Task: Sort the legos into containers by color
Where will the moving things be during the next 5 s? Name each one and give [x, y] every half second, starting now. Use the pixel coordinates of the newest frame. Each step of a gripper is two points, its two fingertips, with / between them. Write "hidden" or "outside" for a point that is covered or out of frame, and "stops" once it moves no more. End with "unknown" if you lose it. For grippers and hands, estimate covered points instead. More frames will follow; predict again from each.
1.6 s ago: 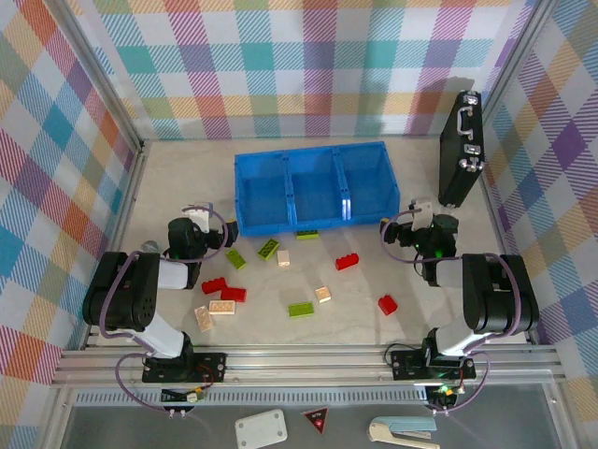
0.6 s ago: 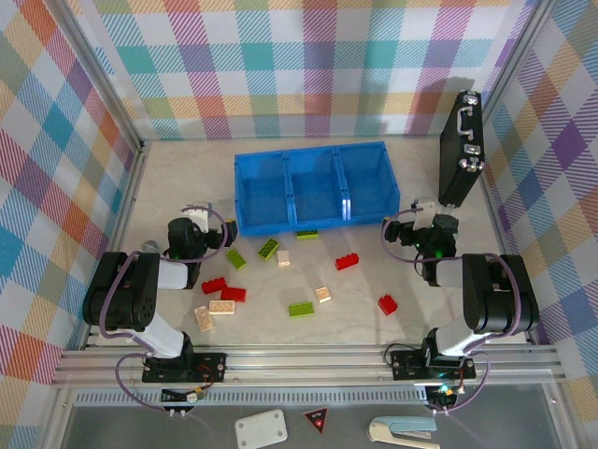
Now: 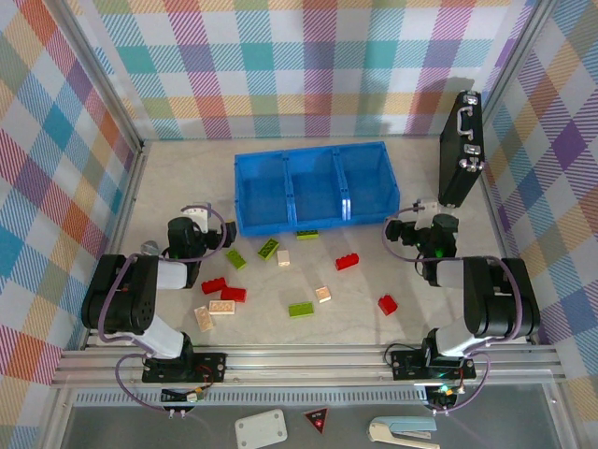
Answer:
robot's left gripper: [200, 220]/[229, 221] [193, 213]/[223, 210] [189, 215]/[220, 209] [226, 236]/[242, 231] [247, 240]/[253, 236] [246, 226]/[253, 222] [248, 218]/[254, 215] [248, 216]/[254, 213] [245, 214]/[251, 210] [228, 211]/[236, 208] [213, 213]/[222, 211]
robot's right gripper: [391, 218]/[420, 215] [390, 212]/[419, 209] [373, 227]/[398, 224] [358, 239]/[377, 239] [345, 234]/[359, 235] [337, 231]/[350, 232] [336, 226]/[348, 226] [337, 223]/[350, 223] [339, 223]/[352, 223] [338, 220]/[352, 220] [333, 242]/[356, 240]

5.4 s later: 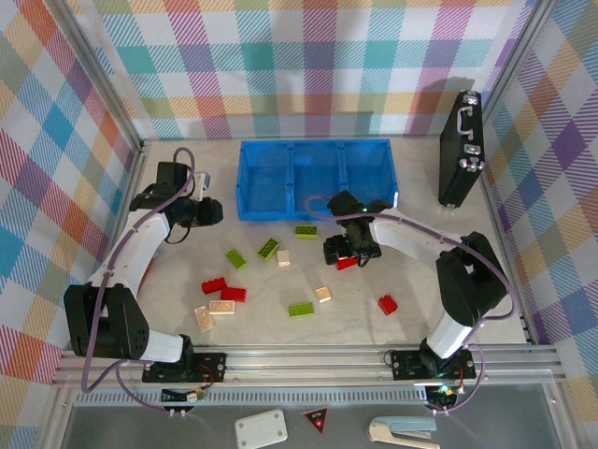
long red lego brick: [347, 262] [347, 262] [347, 262] [354, 241] [362, 220] [366, 210] stops
robot's right gripper: [334, 260]/[363, 255] [335, 264]/[361, 257] [337, 264]/[358, 258] [337, 261]/[358, 255] [345, 229]/[367, 226] [365, 195]/[386, 195] [358, 196]/[379, 196] [356, 209]/[376, 209] [355, 208]/[376, 208] [356, 206]/[378, 206] [358, 200]/[381, 201]

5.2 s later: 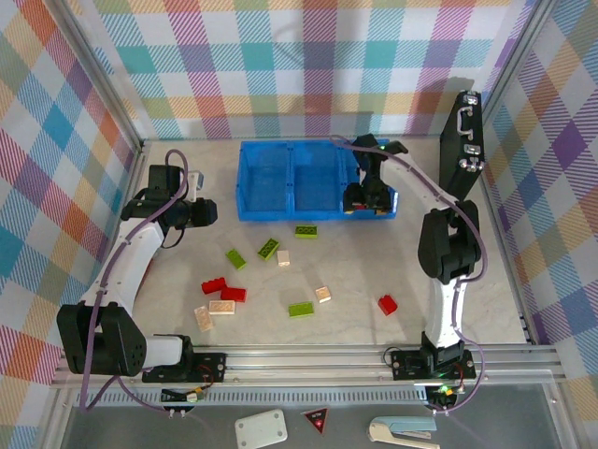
green lego brick: [306, 232] [306, 232] [306, 232] [305, 232] [304, 232] [303, 233] [304, 233] [306, 233] [309, 234] [312, 221] [315, 209]
robot's right gripper: [351, 212]/[374, 212] [325, 229]/[349, 230] [300, 232]/[324, 232] [295, 232]/[321, 233] [294, 230]/[319, 232] [293, 228]/[315, 230] [292, 229]/[314, 230] [293, 229]/[314, 230] [299, 229]/[319, 230] [297, 211]/[318, 212] [308, 199]/[328, 200]

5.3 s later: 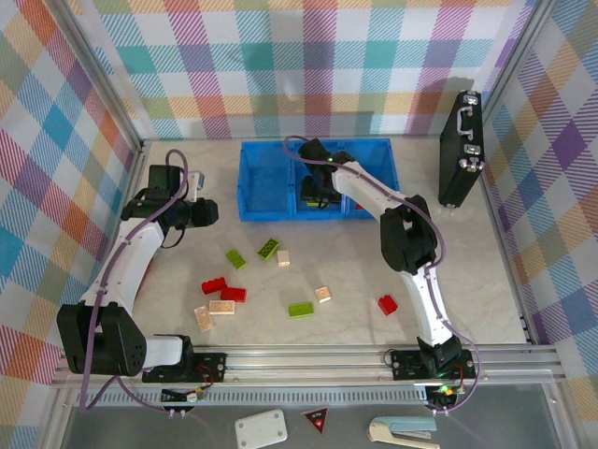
robot's left gripper: [202, 213]/[213, 212] [203, 213]/[213, 212] [203, 213]/[213, 212] [203, 213]/[213, 212] [203, 213]/[213, 212] [203, 221]/[214, 219] [209, 255]/[221, 252] [210, 283]/[227, 276] [205, 300]/[233, 289] [208, 303]/[237, 291] [209, 305]/[239, 294]
robot's right gripper: [309, 197]/[328, 199] [307, 201]/[326, 202] [306, 200]/[327, 201] [306, 201]/[328, 202] [307, 190]/[329, 192] [311, 205]/[334, 206] [320, 223]/[342, 224] [321, 234]/[343, 234] [325, 240]/[347, 241] [327, 243]/[349, 243] [329, 243]/[352, 243]

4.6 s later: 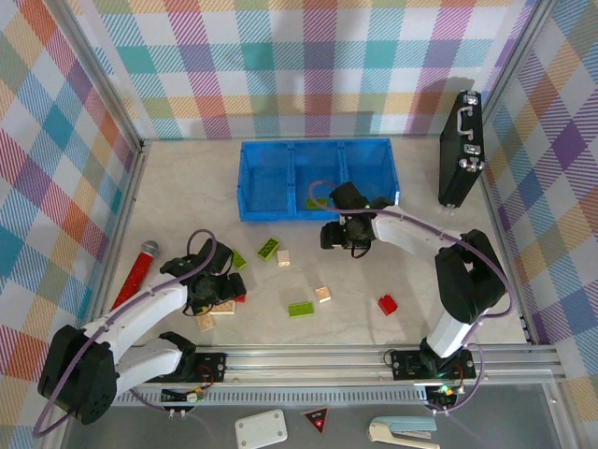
long tan lego brick: [221, 307] [223, 307] [230, 309] [229, 307] hidden hidden hidden [261, 195] [265, 196] [268, 198] [269, 201]
robot's left gripper: [208, 303]/[237, 291] [211, 306]/[240, 295] [218, 310]/[244, 303] [221, 310]/[244, 306] [223, 302]/[244, 297] [231, 269]/[252, 267] [247, 229]/[268, 228] [253, 199]/[271, 197] [259, 198]/[277, 197] [261, 202]/[279, 200] [259, 203]/[280, 202]
robot's right gripper: [328, 243]/[350, 243] [329, 243]/[352, 243] [331, 244]/[354, 244] [332, 244]/[355, 244] [333, 242]/[356, 242] [339, 241]/[362, 241] [350, 247]/[374, 248] [362, 255]/[388, 259] [371, 258]/[397, 262] [374, 261]/[399, 266] [375, 262]/[400, 267]

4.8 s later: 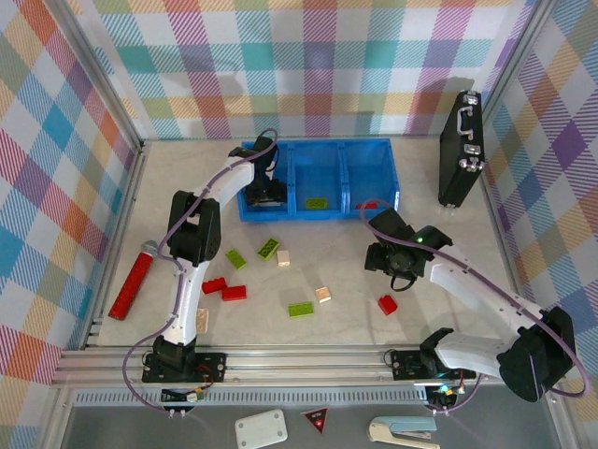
robot's left gripper: [260, 203]/[279, 202] [259, 203]/[279, 201] [254, 196]/[275, 195] [240, 206]/[263, 207] [220, 216]/[245, 220] [210, 224]/[236, 232] [212, 222]/[237, 229] stops
robot's right gripper: [374, 262]/[400, 267] [375, 262]/[401, 267] [375, 265]/[401, 271] [378, 284]/[404, 292] [385, 293]/[405, 313] [382, 297]/[398, 318] [378, 296]/[391, 314] [380, 298]/[393, 313] [382, 295]/[393, 307] [388, 268]/[401, 277] [378, 235]/[392, 239]

